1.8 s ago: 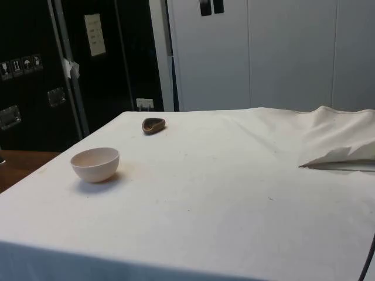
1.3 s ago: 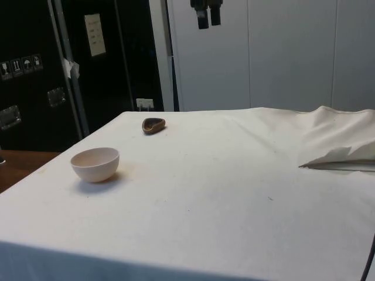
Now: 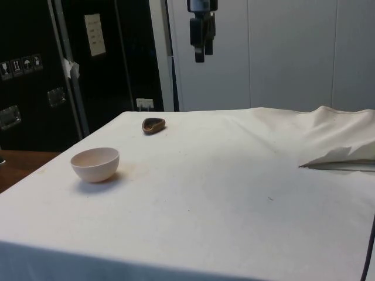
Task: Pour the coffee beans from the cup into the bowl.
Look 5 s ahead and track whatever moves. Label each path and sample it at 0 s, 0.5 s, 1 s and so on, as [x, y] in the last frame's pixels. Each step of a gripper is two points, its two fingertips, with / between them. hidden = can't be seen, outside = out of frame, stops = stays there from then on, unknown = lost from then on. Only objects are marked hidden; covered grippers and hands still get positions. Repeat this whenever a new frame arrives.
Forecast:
black two-finger gripper: [200, 61]/[209, 54] [190, 69]/[200, 60] [178, 76]/[187, 67] [164, 84]/[175, 75] [156, 91]/[167, 82] [153, 96]/[163, 87] [153, 100]/[161, 91] [152, 105]/[160, 96] [150, 109]/[159, 100] [150, 111]/[160, 102] [152, 113]/[163, 104]

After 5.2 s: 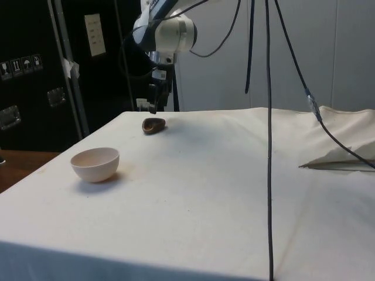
black two-finger gripper: [152, 114]/[163, 105] [152, 118]/[162, 109] [153, 121]/[163, 111] stops

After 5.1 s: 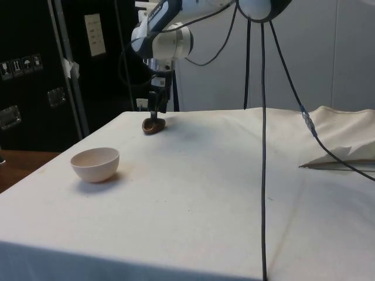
small brown cup: [154, 126] [154, 126] [154, 126] [154, 125] [155, 124] [153, 117] [150, 103] [146, 91] [142, 80] [138, 69] [132, 65]
black two-finger gripper: [154, 122]/[163, 112] [152, 124]/[162, 114] [152, 124]/[162, 114] [154, 124]/[159, 118] [155, 122]/[158, 120] [153, 114]/[156, 112] [151, 100]/[154, 98] [147, 87]/[150, 85] [143, 76]/[146, 74] [139, 65]/[142, 63] [133, 61]/[136, 58]

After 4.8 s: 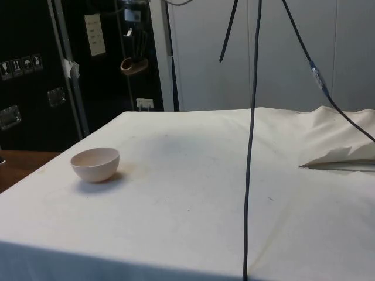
small brown cup: [134, 66] [128, 62] [122, 60] [120, 62] [116, 66] [109, 71] [102, 75] [95, 79] [89, 84] [87, 90] [86, 97]
black two-finger gripper: [135, 62]/[138, 60] [129, 58]/[132, 56] [123, 57]/[126, 54] [121, 58]/[124, 55] [117, 61]/[120, 59] [110, 66]/[113, 63] [103, 70]/[107, 67] [97, 74]/[100, 71] [92, 78]/[95, 75] [90, 84]/[93, 81] [88, 90]/[92, 87]

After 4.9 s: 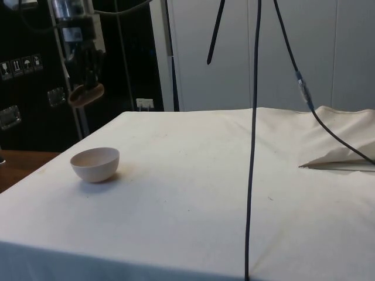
small brown cup: [86, 95] [85, 100] [84, 103] [83, 98] [84, 85] [88, 81] [90, 94] [91, 95] [97, 102] [104, 107] [108, 108]
black two-finger gripper: [88, 89]/[92, 86] [88, 94]/[91, 91] [87, 97]/[90, 94] [86, 92]/[89, 89] [87, 79]/[91, 76] [90, 75]/[94, 72] [93, 88]/[96, 85] [94, 88]/[97, 85] [99, 95]/[103, 92] [107, 100]/[110, 98] [110, 102]/[114, 99]

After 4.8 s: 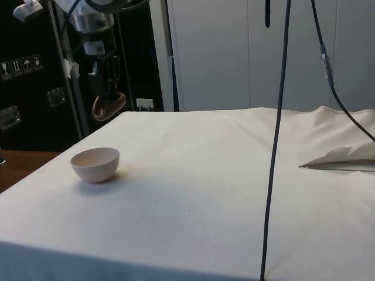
small brown cup: [109, 107] [106, 110] [104, 113] [101, 116] [102, 117] [102, 118] [102, 121] [101, 117] [96, 116] [94, 116] [94, 114]
black two-finger gripper: [111, 100]/[115, 97] [108, 104]/[112, 101] [105, 107]/[109, 104] [103, 110]/[107, 107] [103, 111]/[106, 108] [102, 113]/[106, 109] [102, 116]/[105, 112] [100, 112]/[104, 109] [95, 111]/[99, 107] stops

